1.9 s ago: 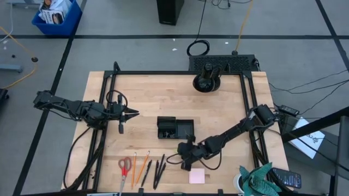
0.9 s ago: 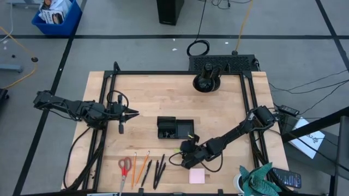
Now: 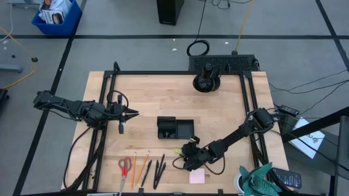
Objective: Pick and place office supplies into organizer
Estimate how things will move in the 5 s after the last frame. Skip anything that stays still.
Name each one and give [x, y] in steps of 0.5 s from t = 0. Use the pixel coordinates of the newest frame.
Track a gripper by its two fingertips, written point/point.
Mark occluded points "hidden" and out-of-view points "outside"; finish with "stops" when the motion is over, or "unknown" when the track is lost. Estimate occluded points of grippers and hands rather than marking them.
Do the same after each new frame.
yellow binder clip: [178, 151] [178, 151] [177, 151] [174, 152] [172, 145] [170, 138] [169, 133] stops
robot's left gripper: [139, 112]/[140, 114] [139, 112]/[140, 114] [139, 112]/[140, 114] [139, 112]/[140, 114] [139, 112]/[140, 114] [139, 112]/[140, 114] [139, 112]/[140, 114] [139, 112]/[140, 114] [142, 116]/[142, 118] [146, 120]/[146, 122] [140, 117]/[140, 119]
robot's right gripper: [180, 154]/[181, 149] [179, 155]/[181, 149] [179, 155]/[179, 153] [174, 153]/[174, 151] [170, 136]/[171, 134] [170, 133]/[171, 131] [170, 134]/[171, 131] [169, 135]/[170, 130] [176, 145]/[176, 144] [194, 134]/[194, 134] [207, 130]/[207, 130]

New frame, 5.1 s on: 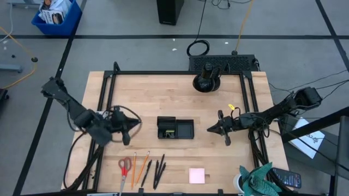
robot's left gripper: [140, 120]/[141, 122] [135, 155]/[136, 156] [143, 161]/[144, 161] [150, 155]/[151, 156] [144, 154]/[151, 159] [143, 154]/[150, 158] stops
robot's right gripper: [207, 130]/[207, 130] [209, 134]/[209, 134] [209, 134]/[209, 134] [211, 138]/[211, 138] stops

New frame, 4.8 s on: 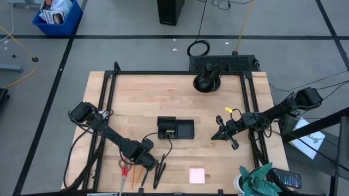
orange pencil: [142, 168] [141, 167] [141, 163] hidden hidden hidden hidden [168, 114] [169, 115] [170, 118] [170, 120]
robot's left gripper: [143, 155]/[147, 159] [147, 157]/[148, 159] [153, 155]/[153, 155] [164, 145]/[165, 146] [185, 131]/[185, 132] [184, 124]/[184, 126] [179, 122]/[179, 123] [174, 111]/[173, 112] [173, 111]/[173, 112] [175, 114]/[175, 115] [178, 119]/[178, 121]

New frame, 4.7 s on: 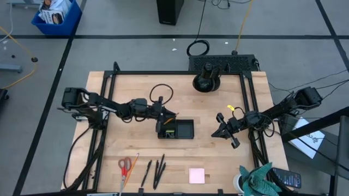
orange pencil: [130, 170] [130, 170] [130, 170] [130, 170] [130, 170] [130, 170] [130, 170] [130, 170] [130, 170] [134, 168] [137, 165]
red-handled scissors: [124, 172] [124, 172] [124, 172] [124, 172] [124, 172] [124, 172] [124, 172] [124, 172] [124, 172] [119, 170] [113, 168]
robot's left gripper: [176, 115]/[176, 117] [177, 120]/[177, 121] [177, 120]/[177, 121] [177, 116]/[177, 121] [166, 113]/[167, 121] [141, 142]/[144, 147] [138, 155]/[142, 159] [134, 156]/[138, 160] [134, 159]/[138, 162] [137, 160]/[139, 162] [144, 161]/[144, 162]

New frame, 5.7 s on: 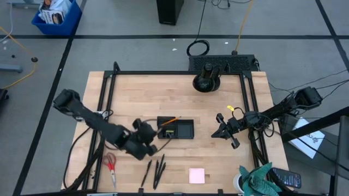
robot's left gripper: [158, 132]/[158, 133] [172, 115]/[172, 115] [178, 113]/[178, 114] [173, 114]/[173, 115] [174, 118]/[174, 119] [174, 117]/[174, 119] [174, 113]/[174, 120] [151, 121]/[154, 127] [148, 158]/[151, 164] [146, 168]/[150, 174] [146, 165]/[152, 170]

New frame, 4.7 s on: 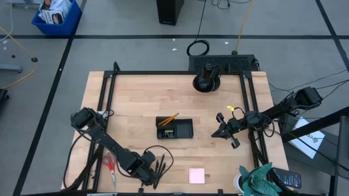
black pen: [147, 173] [147, 173] [145, 174] [143, 170] hidden hidden hidden [173, 118] [171, 120] stops
robot's left gripper: [145, 168]/[150, 174] [147, 163]/[153, 169] [145, 166]/[147, 169] [148, 167]/[149, 168] [154, 163]/[154, 163] [158, 152]/[158, 153] [170, 134]/[171, 135] [175, 114]/[175, 116] [174, 118]/[174, 119] [175, 118]/[175, 119] [175, 122]/[175, 122]

